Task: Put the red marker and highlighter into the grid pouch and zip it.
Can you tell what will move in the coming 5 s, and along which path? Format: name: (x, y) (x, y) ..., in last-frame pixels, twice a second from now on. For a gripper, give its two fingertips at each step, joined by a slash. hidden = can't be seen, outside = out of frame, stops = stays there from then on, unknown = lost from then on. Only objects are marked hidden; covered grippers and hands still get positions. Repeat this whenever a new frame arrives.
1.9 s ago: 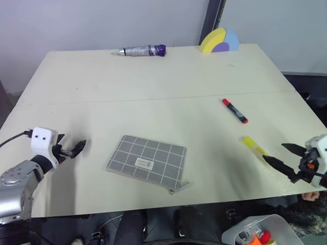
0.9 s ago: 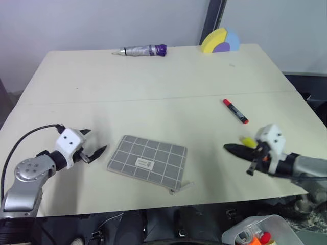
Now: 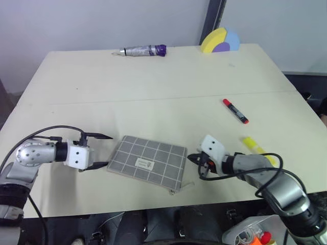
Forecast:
gray grid pouch: (147, 161) (143, 161) (144, 164) (153, 140) (167, 119) (173, 111) (178, 111) (186, 111) (188, 112) (188, 114) (188, 115)
left gripper: (113, 138)/(110, 163) (126, 143)/(119, 166) (135, 159)/(130, 165) (138, 145)/(137, 149) (155, 126)/(156, 128) (162, 119)/(163, 120) (166, 119)/(168, 120) (175, 120)/(176, 121) (176, 121)/(177, 123) (174, 123)/(176, 124) (173, 124)/(175, 126)
right gripper: (187, 157)/(188, 156) (179, 151)/(180, 150) (177, 145)/(178, 144) (199, 127)/(201, 125) (197, 116)/(208, 109) (195, 108)/(205, 102) (182, 115)/(185, 113) (166, 131)/(168, 129) (189, 141)/(193, 139) (222, 150)/(229, 146) (255, 158)/(265, 154)

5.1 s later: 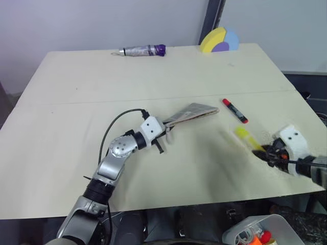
gray grid pouch: (188, 115) (191, 117) (194, 122) (194, 136) (186, 122) (176, 109) (178, 111) (180, 113) (184, 118) (190, 129) (194, 95)
yellow highlighter: (251, 141) (229, 124) (224, 132) (206, 144) (202, 136) hidden hidden hidden hidden (194, 126) hidden
red and black marker: (236, 111) (236, 111) (236, 111) (236, 111) (236, 111) (232, 113) (224, 116) (215, 120) (205, 125) (195, 132) (197, 91)
left gripper: (173, 124)/(175, 126) (176, 126)/(177, 128) (179, 127)/(180, 130) (184, 143)/(183, 145) (174, 130)/(174, 132) (163, 118)/(164, 120) (165, 120)/(166, 122) (167, 122)/(168, 123) (169, 124)/(170, 128) (178, 136)/(178, 139) (182, 103)/(184, 104)
right gripper: (251, 151)/(261, 146) (231, 135)/(240, 128) (226, 141)/(232, 133) (210, 151)/(214, 141) (225, 136)/(232, 123) (237, 123)/(244, 120) (231, 126)/(236, 122) (224, 129)/(228, 124) (213, 133)/(216, 127) (197, 137)/(199, 131) (194, 129)/(206, 104)

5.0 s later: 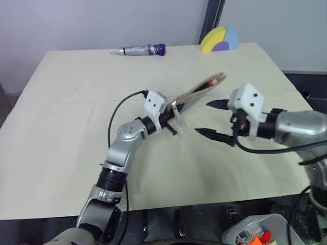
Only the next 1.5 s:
gray grid pouch: (194, 95) (194, 95) (194, 105) (193, 113)
left gripper: (182, 103)/(184, 104) (182, 103)/(184, 104) (180, 112)/(182, 113) (177, 119)/(178, 120)
right gripper: (194, 129)/(206, 104) (180, 114)/(181, 112) (221, 99)/(222, 96) (235, 100)/(237, 97)

